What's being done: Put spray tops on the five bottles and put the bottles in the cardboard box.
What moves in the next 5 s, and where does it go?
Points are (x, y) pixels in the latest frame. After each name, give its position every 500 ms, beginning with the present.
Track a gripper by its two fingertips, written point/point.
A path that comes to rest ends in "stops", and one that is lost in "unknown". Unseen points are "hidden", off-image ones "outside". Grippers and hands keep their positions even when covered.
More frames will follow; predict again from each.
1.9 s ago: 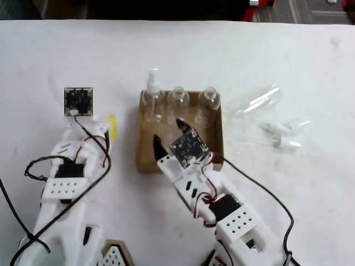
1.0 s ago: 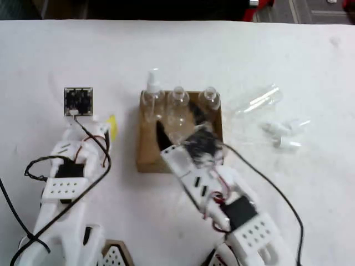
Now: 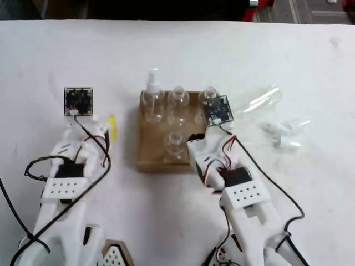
clear plastic bottle: (175, 146) (171, 146) (168, 146) (175, 147) (175, 147) hidden hidden hidden hidden hidden hidden
right gripper: (194, 135)/(202, 134) (188, 139)/(196, 137) (185, 140)/(194, 138) (192, 131)/(201, 130) (183, 126)/(203, 119) (166, 130)/(191, 119) (162, 141)/(186, 127) (165, 141)/(185, 129) (167, 141)/(182, 132) (167, 141)/(179, 133) (161, 137)/(173, 129)

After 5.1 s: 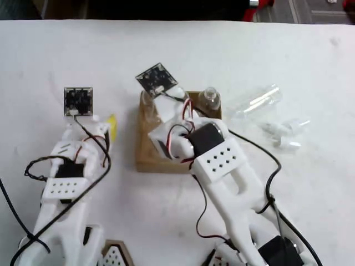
left gripper: (90, 112)/(114, 114) (90, 112)/(114, 114) (90, 112)/(114, 114) (90, 112)/(114, 114) (89, 111)/(112, 118) (86, 110)/(108, 122) (63, 118)/(75, 135) (40, 110)/(48, 131) (47, 99)/(60, 117) (67, 104)/(76, 129) (72, 106)/(80, 127)
right gripper: (160, 136)/(171, 129) (159, 136)/(173, 128) (165, 131)/(185, 121) (190, 114)/(213, 107) (224, 122)/(245, 121) (255, 129)/(276, 133) (254, 130)/(273, 133) (254, 131)/(272, 133) (253, 127)/(271, 131) stops

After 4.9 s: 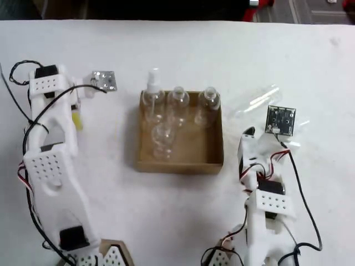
white spray top with tube: (68, 106) (75, 111) (71, 113) (72, 118) (78, 120) (82, 120) hidden hidden hidden hidden (109, 97)
left gripper: (72, 105)/(80, 130) (73, 106)/(79, 117) (70, 113)/(79, 121) (70, 124)/(83, 124) (78, 127)/(91, 126) (82, 128)/(94, 128) (75, 112)/(87, 112) (65, 92)/(77, 93) (60, 73)/(72, 75) (73, 93)/(88, 95) (103, 79)/(119, 80)

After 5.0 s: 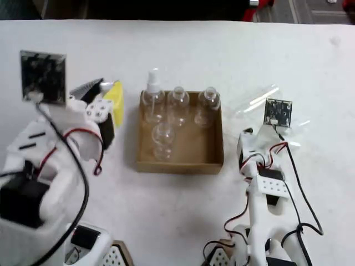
white spray top with tube: (109, 97) (144, 82) (150, 79) (149, 88) (149, 94) (149, 95) (149, 97) (151, 100) (155, 111) (158, 119) (159, 123)
left gripper: (103, 79)/(119, 80) (135, 53)/(151, 55) (138, 54)/(154, 58) (137, 66)/(153, 69) (137, 73)/(153, 77) (138, 75)/(153, 78) (138, 76)/(153, 80) (140, 79)/(155, 84) (147, 91)/(160, 96) (151, 101)/(164, 105) (153, 105)/(165, 109)
right gripper: (251, 128)/(268, 131) (251, 128)/(268, 131) (261, 128)/(279, 132) (262, 126)/(280, 131) stops

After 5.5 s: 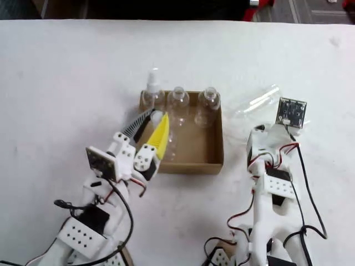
left gripper: (154, 109)/(167, 112) (153, 110)/(165, 113) (151, 111)/(163, 114) (150, 112)/(170, 119) (151, 113)/(182, 126) (150, 111)/(194, 130) (107, 115)/(163, 128) (61, 109)/(99, 112) (55, 106)/(80, 103) (79, 109)/(104, 108) (99, 115)/(122, 118)

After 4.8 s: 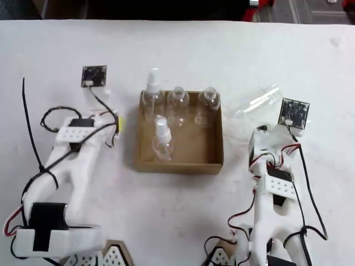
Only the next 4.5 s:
right gripper: (265, 126)/(282, 130) (265, 126)/(282, 130) (265, 126)/(282, 130) (265, 126)/(282, 130) (266, 126)/(284, 130) (267, 112)/(285, 112) (260, 107)/(274, 96) (257, 112)/(268, 95) (259, 114)/(270, 97) (261, 117)/(272, 99)

